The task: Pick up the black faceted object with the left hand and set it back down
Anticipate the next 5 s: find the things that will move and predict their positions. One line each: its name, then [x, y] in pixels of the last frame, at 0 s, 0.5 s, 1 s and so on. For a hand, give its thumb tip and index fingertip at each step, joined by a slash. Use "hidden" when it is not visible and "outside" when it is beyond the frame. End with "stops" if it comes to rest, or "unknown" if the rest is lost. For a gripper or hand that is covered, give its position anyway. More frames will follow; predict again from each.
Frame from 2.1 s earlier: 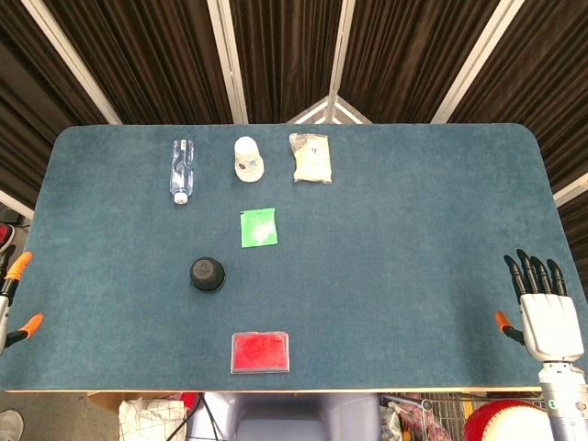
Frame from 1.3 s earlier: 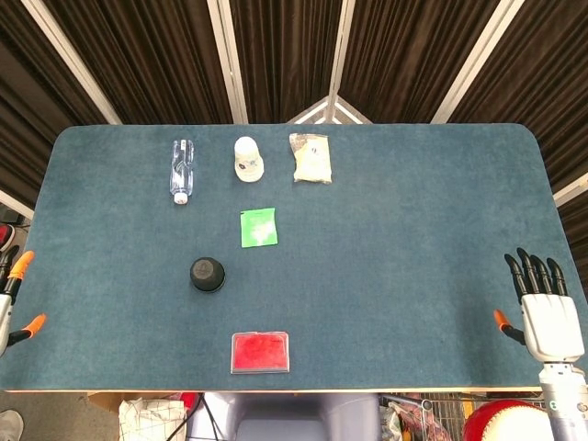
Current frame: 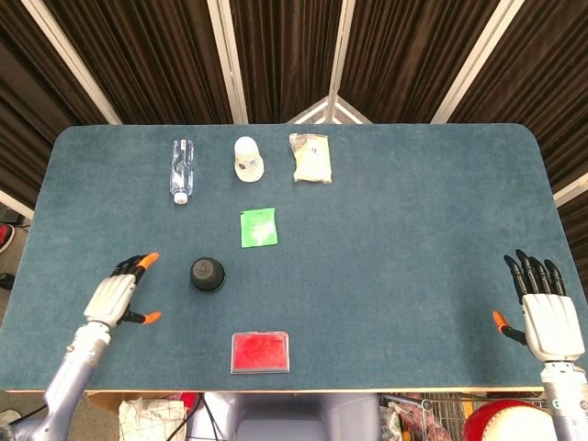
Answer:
black faceted dice cup: [208, 275] [208, 275] [208, 275] [208, 275] [208, 275] [208, 275] [208, 276] [213, 276] [216, 263] [200, 257] [175, 238]
left robot hand: [160, 313]/[158, 254] [181, 307]/[179, 248] [202, 309]/[201, 251] [210, 302]/[203, 246] [214, 299]/[208, 244] [213, 299]/[208, 244] [213, 296]/[208, 244] [218, 295]/[217, 256] [223, 285]/[220, 241] [210, 282]/[208, 235] [168, 261]/[184, 217]
right robot hand: [494, 311]/[505, 256] [493, 313]/[504, 257] [493, 312]/[503, 256] [493, 313]/[503, 257] [492, 316]/[502, 260] [491, 319]/[501, 263] [489, 314]/[499, 258] [489, 315]/[498, 260] [487, 316]/[496, 260] [483, 316]/[492, 260] [480, 317]/[489, 261]

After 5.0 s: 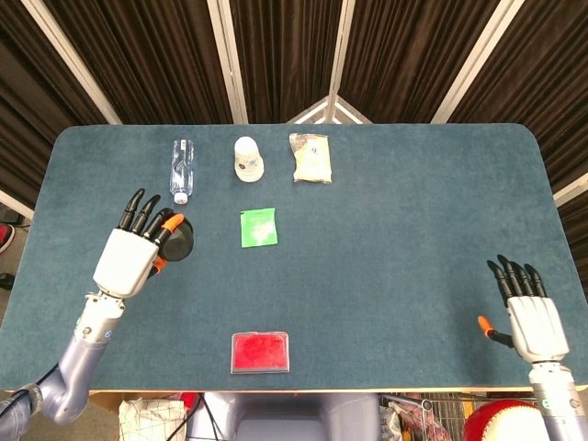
black faceted dice cup: [173, 237] [170, 265] [180, 255] [208, 280] [197, 275] [183, 266] [206, 291] [213, 308] [179, 269] [198, 288] [203, 313]
left robot hand: [165, 259]/[182, 216] [176, 288]/[175, 244] [190, 278]/[187, 234] [213, 301]/[219, 263] [198, 298]/[210, 254] [175, 288]/[195, 243] [212, 317]/[217, 271] [217, 336]/[228, 287] [173, 291]/[192, 245] [204, 314]/[208, 265] [206, 341]/[217, 293]

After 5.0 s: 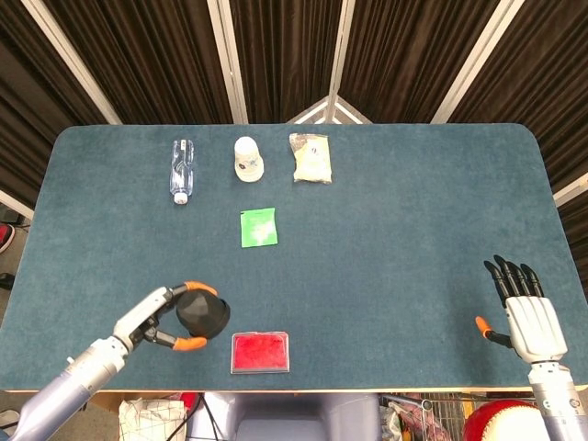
black faceted dice cup: [203, 313] [183, 278] [177, 269] [179, 269] [184, 272] [186, 277] [188, 277] [188, 277] [189, 275] [203, 273] [216, 274]
left robot hand: [206, 341]/[217, 293] [189, 304]/[192, 255] [182, 291]/[184, 248] [182, 291]/[184, 249] [187, 292]/[189, 253] [189, 296]/[192, 258] [189, 295]/[193, 253] [188, 289]/[191, 246] [188, 289]/[191, 250] [202, 288]/[205, 252] [220, 289]/[223, 254]

